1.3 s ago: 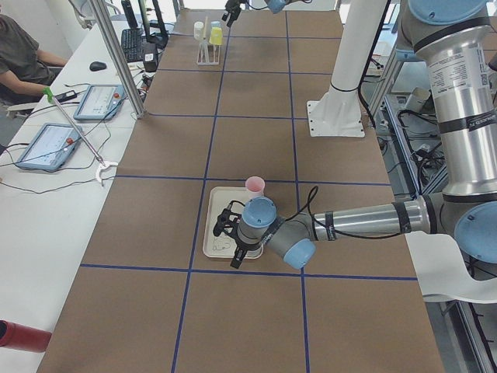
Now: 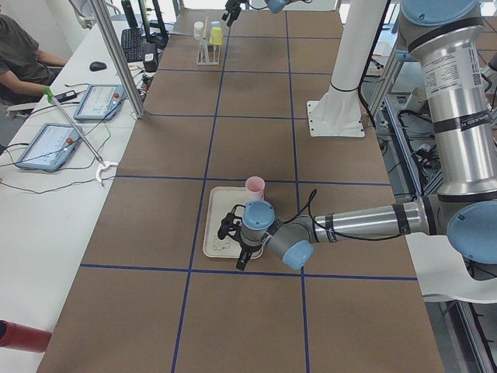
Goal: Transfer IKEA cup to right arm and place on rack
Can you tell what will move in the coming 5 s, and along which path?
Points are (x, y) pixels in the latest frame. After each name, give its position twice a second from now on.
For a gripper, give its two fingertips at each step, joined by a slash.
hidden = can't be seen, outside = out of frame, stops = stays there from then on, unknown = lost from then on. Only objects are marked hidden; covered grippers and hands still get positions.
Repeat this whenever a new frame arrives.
grey cup: hidden hidden hidden hidden hidden (179, 197) hidden hidden hidden (204, 53) (202, 51)
robot's left gripper: (242, 264)/(252, 242) (244, 261)/(252, 245) (247, 255)/(249, 251) (248, 251)/(248, 251) (243, 242)/(243, 242) (206, 224)/(206, 223) (170, 174)/(170, 174) (183, 124)/(182, 124) (201, 87)/(201, 86) (212, 63)/(212, 63) (210, 59)/(210, 59)
robot's right gripper: (224, 24)/(228, 30) (224, 24)/(228, 30) (224, 24)/(228, 30) (224, 23)/(228, 29) (224, 23)/(228, 29) (224, 23)/(228, 29) (223, 22)/(228, 29) (223, 19)/(228, 27) (222, 17)/(228, 27) (213, 15)/(220, 28) (217, 29)/(223, 44)

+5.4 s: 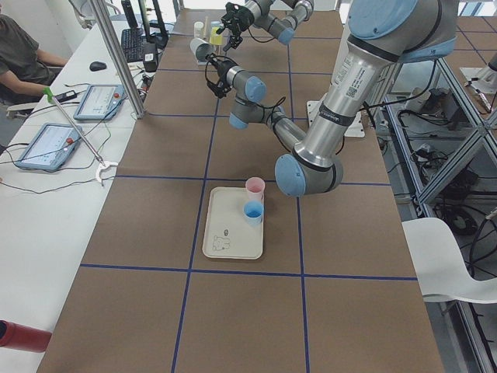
grey cup: (200, 49) (203, 48) (207, 47) (210, 46) (214, 45) (217, 44) (220, 44) stops
robot's left gripper: (208, 58)/(208, 57) (211, 59)/(211, 58) (214, 55)/(214, 55) (218, 55)/(218, 54) (222, 53)/(221, 52) (223, 52)/(223, 52) (227, 51)/(227, 51) (229, 51)/(229, 50) (230, 50)/(229, 50) (231, 50)/(229, 47) (237, 55)/(226, 42)
robot's right gripper: (218, 37)/(224, 53) (216, 39)/(223, 54) (216, 38)/(222, 54) (215, 38)/(221, 53) (215, 37)/(221, 53) (215, 37)/(221, 53) (214, 37)/(221, 53) (214, 37)/(220, 53) (214, 38)/(220, 53) (213, 42)/(218, 54) (209, 38)/(214, 51)

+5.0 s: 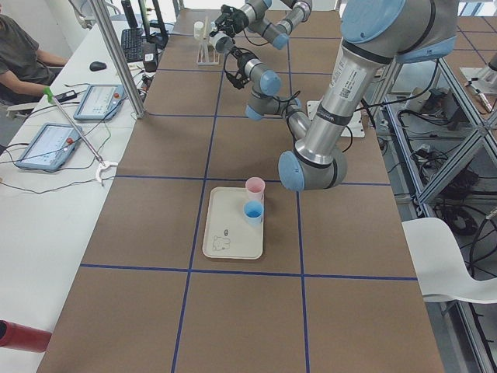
grey cup: (222, 43) (213, 36) (203, 28) (196, 22) (195, 21) (195, 21) (195, 21) (196, 23) (197, 25) stops
robot's left gripper: (237, 55)/(226, 43) (236, 55)/(225, 41) (232, 59)/(222, 43) (229, 66)/(221, 49) (227, 71)/(221, 52) (227, 76)/(224, 56) (228, 79)/(224, 59) stops
robot's right gripper: (210, 39)/(214, 51) (202, 29)/(206, 42) (192, 25)/(196, 34) (188, 19)/(192, 20) (187, 15)/(191, 12) (186, 19)/(190, 14) (187, 22)/(190, 16) (187, 24)/(191, 18) (188, 27)/(191, 21) stops

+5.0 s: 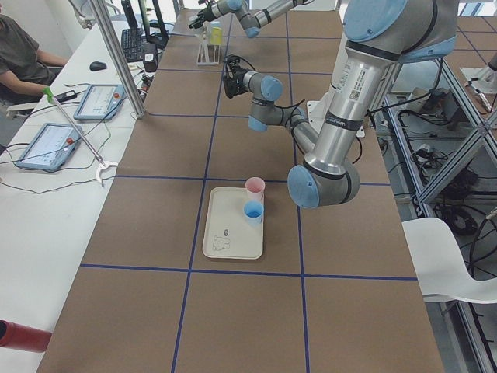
robot's left gripper: (229, 82)/(225, 62) (229, 81)/(225, 61) (229, 81)/(225, 61) (229, 81)/(226, 61) (230, 81)/(226, 61) (230, 81)/(226, 61) (230, 81)/(226, 61) (230, 78)/(227, 58) (227, 75)/(223, 54) (218, 94)/(217, 70) (212, 131)/(214, 106)
robot's right gripper: (190, 30)/(193, 24) (190, 30)/(193, 23) (191, 31)/(193, 25) (191, 33)/(194, 26) (192, 32)/(195, 26) (192, 29)/(195, 22) (192, 28)/(196, 20) (190, 23)/(194, 14) (190, 12)/(193, 5) (200, 5)/outside (208, 8)/(210, 6)

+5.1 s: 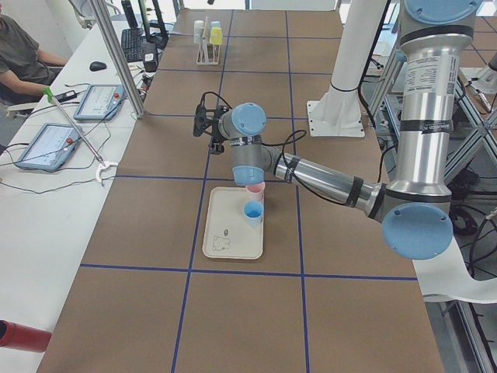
robot's left gripper: (211, 140)/(214, 115) (219, 181)/(224, 156) (244, 209)/(249, 185) (258, 228)/(262, 205) (258, 232)/(262, 210) (253, 228)/(257, 206) (247, 228)/(251, 206) (246, 228)/(249, 209) (248, 228)/(252, 210) (251, 227)/(254, 211) (252, 224)/(254, 215)
robot's right gripper: (209, 8)/(210, 7) (211, 9)/(214, 11) (212, 9)/(216, 14) (212, 10)/(216, 16) stops

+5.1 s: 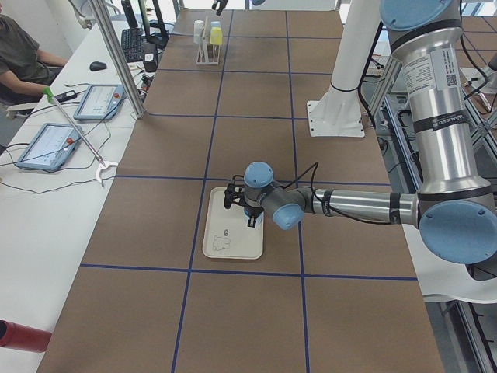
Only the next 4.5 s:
blue cup: (253, 213) (240, 211) (226, 208) (200, 169) (180, 122) (188, 88) (195, 69) (202, 59) (208, 53) (214, 50)
robot's left gripper: (252, 223)/(254, 217) (252, 218)/(252, 217) (232, 217)/(232, 216) (195, 186)/(195, 186) (187, 127)/(187, 127) (198, 91)/(198, 91) (201, 79)/(201, 78) (207, 69)/(207, 69) (215, 59)/(214, 59) (220, 58)/(219, 58)
robot's right gripper: (213, 13)/(218, 19) (213, 13)/(218, 18) (214, 12)/(218, 17) (214, 12)/(218, 17) (213, 11)/(218, 17) (212, 18)/(218, 27) (218, 34)/(224, 47) (228, 42)/(233, 57) (227, 41)/(231, 58) (225, 39)/(229, 56)

